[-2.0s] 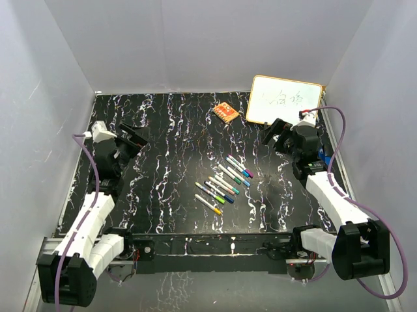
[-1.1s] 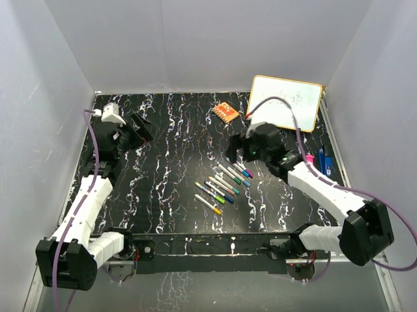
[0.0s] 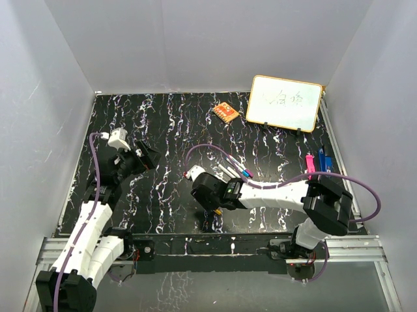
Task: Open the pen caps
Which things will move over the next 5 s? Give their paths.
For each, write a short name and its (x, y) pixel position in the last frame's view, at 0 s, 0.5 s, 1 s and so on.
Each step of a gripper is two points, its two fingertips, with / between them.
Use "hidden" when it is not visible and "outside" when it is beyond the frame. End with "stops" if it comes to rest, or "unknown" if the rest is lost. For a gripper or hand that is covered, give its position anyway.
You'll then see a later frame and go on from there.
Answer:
white pen body with yellow tip: hidden hidden hidden (205, 198) (198, 171) (194, 163) (191, 164) stops
yellow pen cap: (218, 211) (217, 211) (217, 212) (216, 207) (208, 182) (203, 176) (200, 177) (199, 178) (197, 179) (197, 179) hidden
robot's left gripper: (146, 158)/(162, 153) (146, 158)/(162, 154) (146, 159)/(161, 155) (149, 158)/(164, 153) (164, 161)/(173, 155) (177, 160)/(183, 156) (187, 163)/(194, 159) (189, 159)/(193, 157) (191, 158)/(192, 157) (190, 157)/(190, 157) (189, 153)/(190, 153)
robot's right gripper: (205, 205)/(209, 200) (205, 208)/(210, 203) (207, 206)/(210, 203) (207, 204)/(208, 203) (199, 169)/(200, 168) (195, 166)/(196, 165) (193, 167)/(194, 166) (192, 168)/(193, 167) (191, 169)/(192, 168) (187, 173)/(197, 165) (193, 175)/(199, 170)

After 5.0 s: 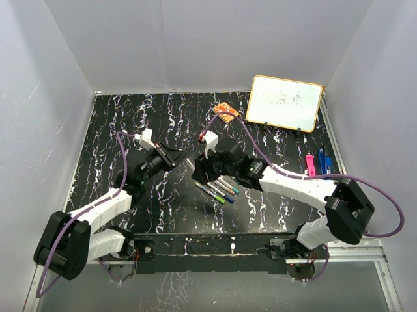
white pen body with yellow tip: (189, 163) (189, 163) (189, 163) (172, 142) (170, 133) (175, 139) (180, 149) (184, 153) stops
robot's left gripper: (189, 153)/(190, 153) (189, 153)/(190, 152) (187, 152)/(187, 152) (165, 132)/(166, 131) (169, 122)/(169, 121) (175, 134)/(176, 134) (181, 145)/(182, 144) (184, 148)/(187, 147) (181, 147)/(187, 145) (172, 131)/(181, 128) (169, 138)/(177, 135)
robot's right gripper: (193, 175)/(199, 169) (195, 175)/(196, 174) (195, 175)/(195, 174) (203, 183)/(204, 183) (222, 163)/(223, 162) (240, 152)/(241, 152) (250, 150)/(251, 150) (251, 150)/(251, 150) (258, 147)/(259, 147) (258, 150)/(258, 150) (255, 153)/(261, 153)

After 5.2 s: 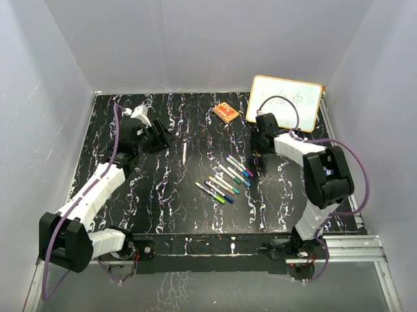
white pen body with lime-green end: (208, 191) (208, 191) (208, 191) (208, 191) (208, 191) (206, 189) (199, 180) (192, 169) (188, 162) stops
lime-green pen cap: (220, 200) (220, 200) (220, 200) (220, 200) (220, 200) (218, 198) (210, 191) (203, 182) (199, 177) stops
robot's left gripper: (168, 141)/(177, 138) (170, 156)/(178, 153) (166, 156)/(178, 150) (164, 156)/(180, 149) (164, 156)/(179, 148) (161, 155)/(176, 148) (169, 161)/(181, 154) (177, 161)/(186, 155) (185, 162)/(192, 157) (187, 158)/(190, 155) (188, 157)/(188, 157)
robot's right gripper: (253, 150)/(261, 150) (214, 171)/(222, 166) (210, 193)/(215, 188) (209, 195)/(213, 191) (209, 197)/(213, 194) (209, 195)/(209, 195) (202, 184)/(202, 184) (194, 173)/(194, 173) (190, 166)/(190, 166) (189, 166)/(189, 166) (187, 167)/(190, 165)

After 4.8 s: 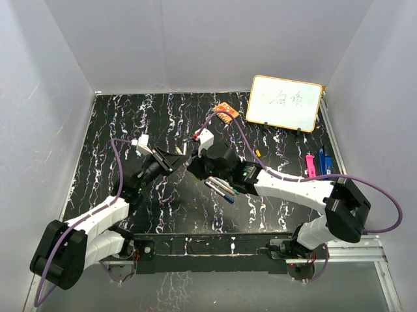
white pen body with lime-green end: (187, 161) (186, 161) (186, 159) (186, 159) (185, 156) (165, 132) (172, 133) (174, 148) (175, 150) (183, 151) (183, 151)
lime-green pen cap: (197, 176) hidden hidden hidden hidden hidden hidden hidden hidden hidden (267, 153)
robot's left gripper: (188, 157)/(189, 156) (187, 157)/(187, 157) (187, 155)/(187, 154) (187, 154)/(188, 154) (185, 153)/(186, 152) (164, 125)/(164, 125) (174, 129)/(175, 129) (176, 143)/(176, 143) (177, 148)/(178, 147) (178, 147)/(181, 146) (164, 140)/(176, 136)
robot's right gripper: (188, 167)/(188, 167) (184, 171)/(194, 164) (187, 173)/(192, 169) (188, 175)/(191, 172) (190, 173)/(191, 172) (207, 188)/(208, 187) (245, 142)/(246, 142) (261, 142)/(262, 142) (263, 146)/(264, 146) (264, 149)/(265, 149) (266, 152)/(267, 152)

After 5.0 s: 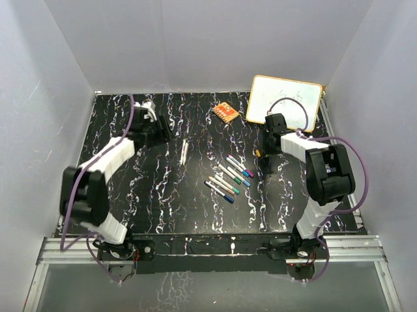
white pen body with dark blue end: (217, 190) (217, 190) (217, 190) (217, 190) (217, 190) (217, 190) (215, 192) (213, 191) (200, 171) (199, 161) (198, 162)
dark blue pen cap: (229, 199) (229, 199) (229, 199) (229, 199) (229, 199) (229, 199) (226, 202) (223, 202) (210, 184) (207, 176) (206, 177)
robot's left gripper: (165, 141)/(176, 138) (160, 139)/(175, 134) (163, 142)/(177, 137) (165, 146)/(179, 142) (165, 148)/(179, 144) (165, 148)/(179, 144) (164, 148)/(178, 144) (168, 151)/(180, 149) (175, 163)/(184, 158) (192, 171)/(201, 164) (195, 163)/(202, 158)
robot's right gripper: (266, 152)/(267, 152) (264, 152)/(269, 153) (227, 146)/(236, 143) (214, 189)/(221, 184) (213, 194)/(218, 190) (215, 195)/(219, 191) (216, 195)/(219, 192) (215, 192)/(215, 192) (201, 173)/(201, 173) (200, 164)/(201, 164) (202, 159)/(202, 159)

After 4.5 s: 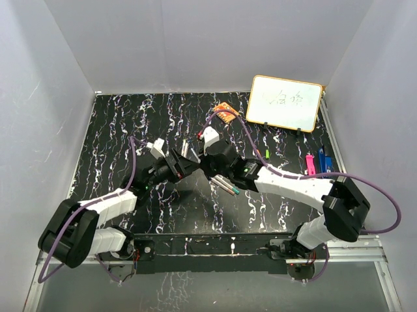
white pen body with dark blue end: (199, 161) (198, 162) (198, 163) (197, 163) (197, 163) (197, 164) (197, 163) (197, 162) (193, 158) (172, 135) (172, 144)
robot's left gripper: (192, 171)/(201, 164) (195, 163)/(202, 158) (193, 154)/(199, 150) (196, 153)/(199, 151) (198, 154)/(199, 153) (199, 158)/(199, 158) (198, 153)/(198, 153) (198, 153)/(198, 153) (193, 149)/(193, 149) (173, 124)/(173, 124) (176, 132)/(177, 132)
robot's right gripper: (200, 164)/(200, 164) (202, 159)/(202, 159) (198, 166)/(198, 166) (198, 166)/(198, 166) (198, 166)/(198, 166) (195, 167)/(205, 160) (199, 173)/(207, 168) (200, 176)/(202, 174) (200, 173)/(201, 172) (220, 178)/(221, 177) (250, 145)/(251, 145)

